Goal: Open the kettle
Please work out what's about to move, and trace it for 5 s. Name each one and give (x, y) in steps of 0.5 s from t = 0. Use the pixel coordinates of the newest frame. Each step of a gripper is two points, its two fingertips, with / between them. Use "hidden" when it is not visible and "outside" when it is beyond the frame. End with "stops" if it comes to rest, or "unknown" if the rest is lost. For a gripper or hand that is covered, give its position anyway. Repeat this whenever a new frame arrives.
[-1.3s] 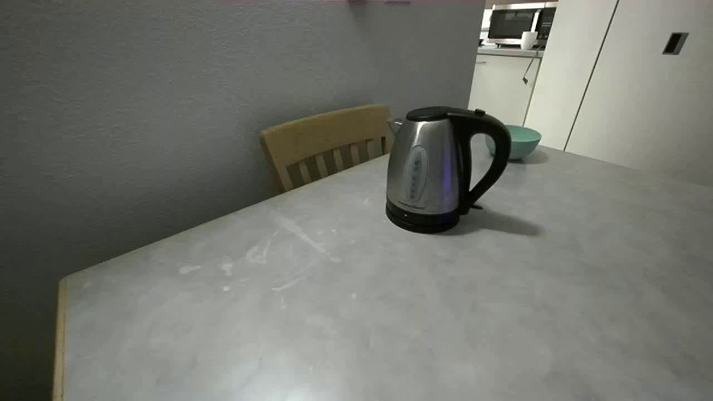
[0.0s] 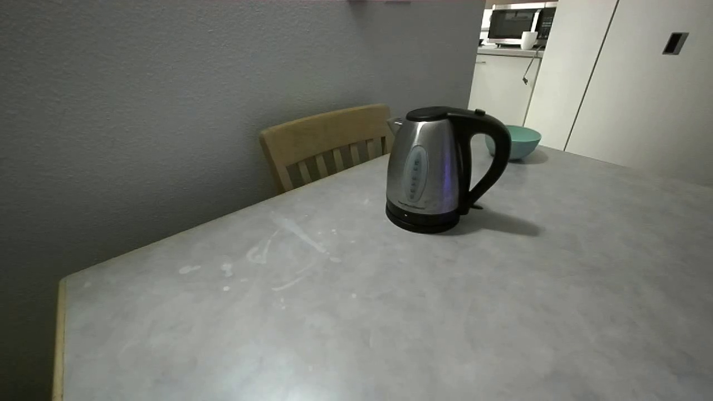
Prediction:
gripper: outside outside outside outside/(533, 1) (547, 7)/(522, 7) (508, 64)/(508, 64) (491, 71)/(491, 71) (492, 66)/(492, 66) (491, 74)/(490, 74) (473, 109)/(473, 109) (473, 110)/(473, 110)

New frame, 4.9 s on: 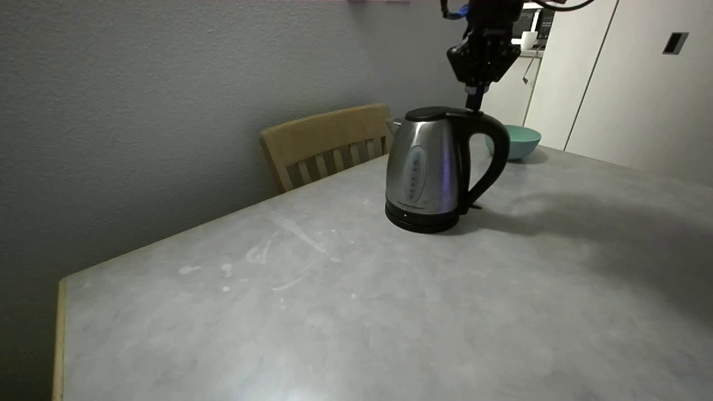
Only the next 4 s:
black kettle lid: (429, 114) (449, 89) (442, 91) (438, 92) (440, 91) stops
gripper: (472, 108)/(472, 108) (478, 110)/(478, 110) (472, 110)/(471, 110) (467, 108)/(467, 108) (455, 84)/(455, 84) (460, 55)/(460, 55) (472, 54)/(461, 57) (483, 55)/(445, 63) (481, 59)/(430, 65)

